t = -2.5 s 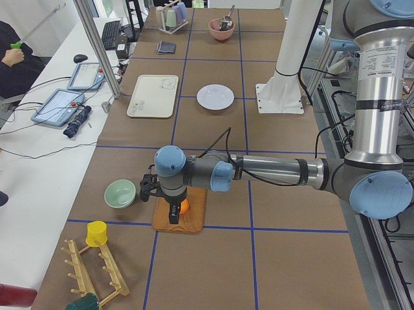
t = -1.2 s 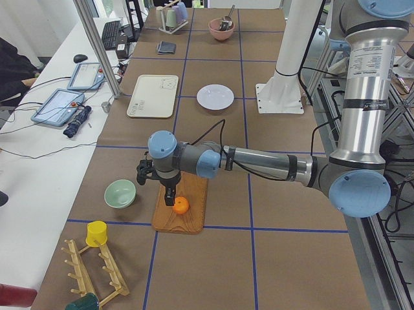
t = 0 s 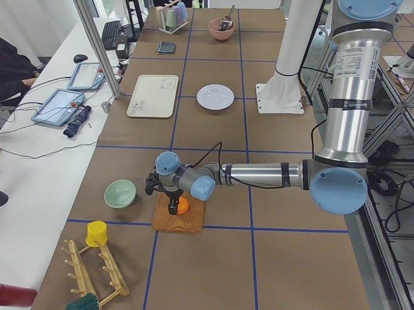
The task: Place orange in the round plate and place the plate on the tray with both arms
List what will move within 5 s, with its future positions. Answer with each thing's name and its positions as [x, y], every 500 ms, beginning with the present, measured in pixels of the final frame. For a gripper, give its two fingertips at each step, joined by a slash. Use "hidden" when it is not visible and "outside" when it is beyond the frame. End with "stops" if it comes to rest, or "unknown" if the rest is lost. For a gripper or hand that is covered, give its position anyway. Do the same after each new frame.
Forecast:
orange: [181, 205] [181, 205] [181, 205] [175, 189] [183, 142] [196, 93] [204, 94] [212, 96] [217, 96] stops
robot's left gripper: [176, 211]/[180, 193] [179, 214]/[183, 195] [181, 213]/[185, 196] [177, 198]/[180, 185] [172, 142]/[173, 130] [201, 98]/[198, 89] [218, 97]/[216, 88] [221, 100]/[219, 92] [220, 100]/[218, 92] [216, 98]/[213, 87] [197, 99]/[195, 87]
robot's right gripper: [202, 8]/[202, 3] [202, 8]/[202, 3] [202, 8]/[202, 3] [202, 8]/[202, 3] [201, 8]/[203, 4] [202, 8]/[203, 4] [202, 8]/[203, 4] [202, 8]/[203, 4] [202, 8]/[203, 4] [201, 8]/[201, 4] [198, 18]/[199, 15]

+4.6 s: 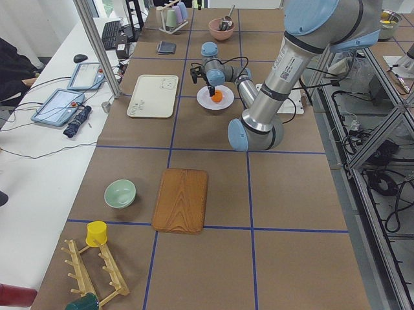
robot's left gripper: [211, 96]/[208, 85] [189, 103]/[189, 90] [167, 118]/[166, 105] [160, 133]/[162, 120] [160, 141]/[162, 126] [158, 146]/[160, 131] [157, 148]/[159, 133] [157, 149]/[160, 135] stops
robot's right gripper: [200, 10]/[201, 6] [196, 23]/[197, 20] [191, 45]/[194, 43] [196, 62]/[199, 63] [203, 72]/[206, 75] [206, 76]/[209, 80] [209, 80]/[213, 83] [211, 82]/[214, 85] [213, 85]/[216, 88] [214, 86]/[217, 90] [213, 89]/[217, 92]

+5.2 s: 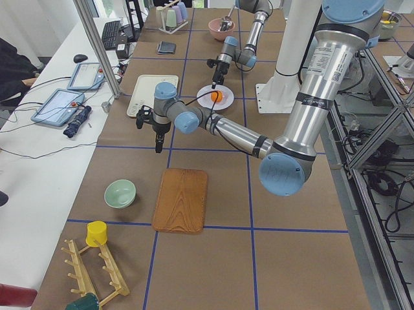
orange: [217, 96] [209, 97] [202, 97] [193, 97] [171, 95] [150, 92] stops
round white plate: [215, 97] [210, 96] [206, 96] [199, 95] [178, 93] [157, 92] [152, 92] stops
robot's left gripper: [158, 152]/[160, 138] [159, 154]/[161, 139] [160, 154]/[161, 140] [160, 156]/[162, 141] [161, 157]/[162, 142] [161, 157]/[162, 143] [161, 157]/[162, 142] [160, 156]/[162, 142] [157, 158]/[159, 143] [158, 180]/[163, 161] [173, 215]/[178, 193]
robot's right gripper: [213, 89]/[217, 92] [212, 90]/[215, 92] [213, 91]/[213, 92] [202, 85]/[202, 85] [174, 81]/[175, 81] [159, 81]/[160, 81] [159, 80]/[163, 81] [166, 59]/[173, 56] [178, 26]/[180, 21] [196, 7]/[196, 2] [207, 1]/outside

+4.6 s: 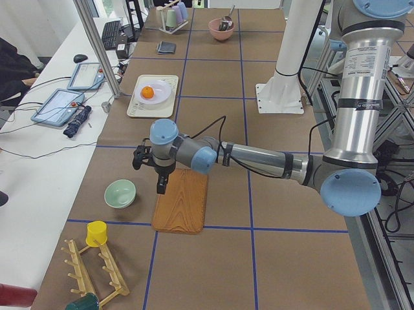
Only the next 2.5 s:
robot's left gripper: [163, 191]/[167, 172] [176, 220]/[181, 198] [179, 227]/[181, 204] [179, 226]/[181, 203] [180, 223]/[183, 200] [185, 227]/[188, 204]
robot's right gripper: [200, 5]/outside [209, 0]/outside outside outside stops

